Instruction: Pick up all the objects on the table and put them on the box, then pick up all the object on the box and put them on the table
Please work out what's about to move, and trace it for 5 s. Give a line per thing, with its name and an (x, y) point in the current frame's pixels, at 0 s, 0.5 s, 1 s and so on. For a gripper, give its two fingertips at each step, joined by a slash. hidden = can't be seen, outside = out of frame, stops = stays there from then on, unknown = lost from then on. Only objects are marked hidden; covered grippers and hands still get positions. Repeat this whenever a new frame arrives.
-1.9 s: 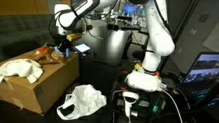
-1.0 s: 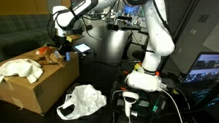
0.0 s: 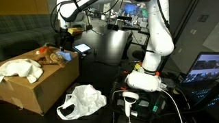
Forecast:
brown plush toy: (51, 58) (51, 58) (51, 58) (51, 58) (51, 59) (51, 59) (51, 59) (51, 59) (50, 58) (49, 54) (62, 51)
gripper: (71, 48)/(63, 51) (66, 46)/(58, 50) (62, 51)/(54, 56) (59, 54)/(52, 59) (58, 54)/(52, 60) (57, 56)/(50, 62) (54, 56)/(47, 62) (53, 60)/(48, 65) (52, 61)/(50, 63) (50, 56)/(49, 57) (64, 52)/(63, 53)

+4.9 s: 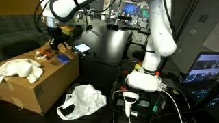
brown plush toy: (56, 50) (79, 54) (89, 60) (95, 66) (96, 72) (97, 77) (98, 79) stops
gripper: (59, 52)/(58, 53) (78, 56)/(77, 56) (92, 63)/(91, 64) (97, 66)/(95, 67) (96, 66)/(92, 67) (96, 65)/(89, 66) (94, 68)/(87, 71) (93, 76)/(87, 80) (91, 82)/(85, 87) (92, 86)/(85, 92) (93, 88)/(86, 95)

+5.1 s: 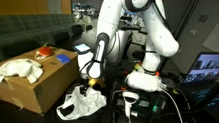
white plastic bag: (82, 102) (79, 104) (76, 107) (76, 107) (80, 102) (86, 88) (87, 71) (76, 58) (61, 47) (45, 42) (34, 42)
gripper: (92, 89)/(85, 96) (90, 94)/(83, 101) (89, 99)/(84, 104) (87, 100)/(87, 101) (89, 92)/(89, 92) (95, 79)/(95, 79) (97, 63)/(97, 63) (92, 45)/(92, 46) (79, 37)/(79, 37) (62, 38)/(62, 38) (53, 38)/(53, 38)

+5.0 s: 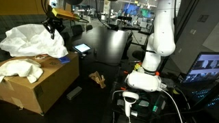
white plastic bag: (34, 42) (32, 48) (33, 51) (35, 53) (37, 55) stops
gripper: (53, 38)/(53, 38) (49, 45)/(49, 45) (48, 47)/(43, 48) (52, 42)/(37, 42) (60, 37)/(43, 37) (65, 45)/(46, 48) (61, 60)/(40, 67) (47, 67)/(25, 81) (31, 60)/(10, 79) (26, 53)/(22, 69) (30, 51)/(33, 62)

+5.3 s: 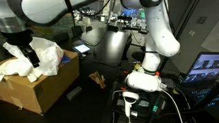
white towel: (21, 69) (21, 69) (21, 69) (21, 69) (21, 69) (21, 69) (21, 69) (21, 69) (20, 69) (18, 69) (16, 69)
gripper: (27, 55)/(36, 65) (23, 62)/(40, 68) (23, 65)/(42, 67) (22, 67)/(41, 69) (21, 66)/(38, 71) (20, 67)/(35, 72) (22, 64)/(36, 70) (23, 66)/(36, 72) (27, 67)/(33, 70) (30, 68)/(32, 69) (23, 65)/(24, 66)

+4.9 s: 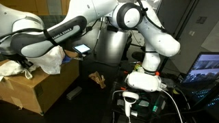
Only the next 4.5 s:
white plastic bag: (40, 55) (42, 55) (42, 59) (43, 64) (43, 67) stops
white towel: (16, 69) (14, 71) (18, 80) (23, 89) (29, 96) (44, 95) (62, 100) (74, 112) (76, 118) (76, 118)
gripper: (26, 67)/(27, 67) (16, 62)/(18, 63) (10, 58)/(12, 60) (10, 63)/(13, 64) (33, 74)/(35, 75) (43, 76)/(45, 77) (64, 82)/(65, 82) (69, 83)/(77, 85) (76, 66)/(87, 72) (96, 52)/(101, 57)

